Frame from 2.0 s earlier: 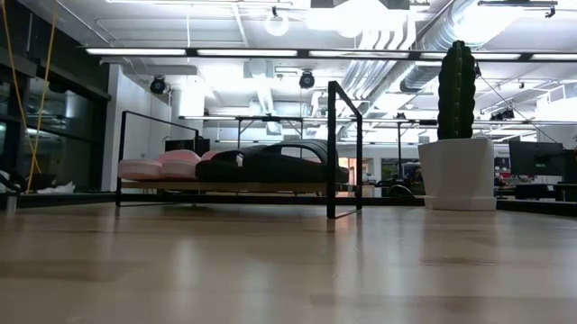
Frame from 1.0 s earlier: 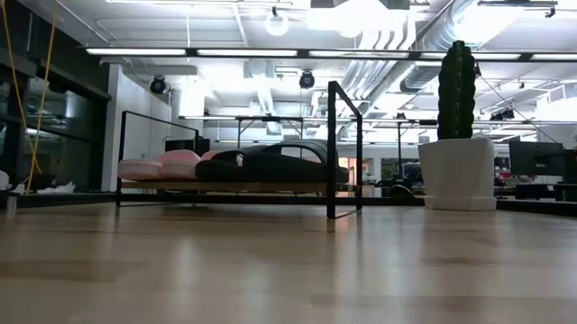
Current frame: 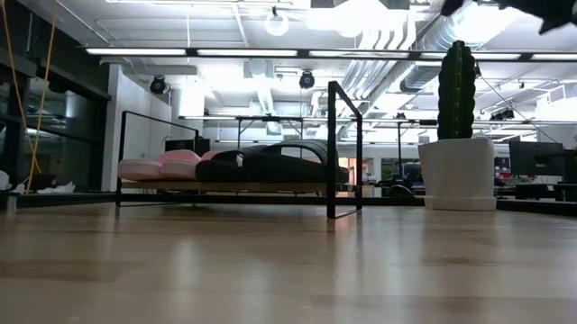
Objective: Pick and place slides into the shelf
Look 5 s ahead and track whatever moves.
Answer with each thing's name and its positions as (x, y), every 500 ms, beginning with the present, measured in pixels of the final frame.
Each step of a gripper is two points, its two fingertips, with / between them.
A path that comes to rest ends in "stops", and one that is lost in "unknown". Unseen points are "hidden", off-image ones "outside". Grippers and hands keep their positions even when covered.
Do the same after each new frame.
robot's left gripper: outside outside outside (130, 8)/outside (143, 26)/(134, 8) (151, 37)/(143, 17) (154, 49)/(146, 30) (153, 58)/(143, 43) (152, 66)/(141, 53) stops
robot's right gripper: outside outside outside outside (454, 2)/(443, 14) (453, 5)/(442, 18) (447, 19)/(437, 32) (446, 32)/(435, 44) (443, 55)/(433, 66) (430, 79)/(425, 89) (438, 77)/(431, 86)

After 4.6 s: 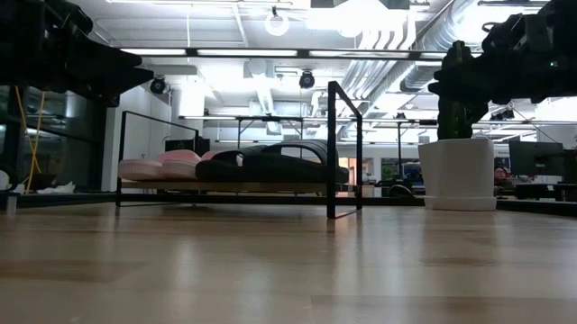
robot's left gripper: (152, 66)/(141, 54) (151, 66)/(140, 54) (154, 77)/(142, 68) (150, 93)/(139, 88) (153, 73)/(142, 64) (155, 78)/(144, 69) stops
robot's right gripper: (431, 78)/(426, 88) (439, 82)/(433, 91) (448, 97)/(439, 105) (450, 109)/(440, 115) (447, 106)/(439, 112) (448, 108)/(439, 114) (449, 116)/(441, 122) (448, 114)/(439, 119) (452, 125)/(444, 131) stops

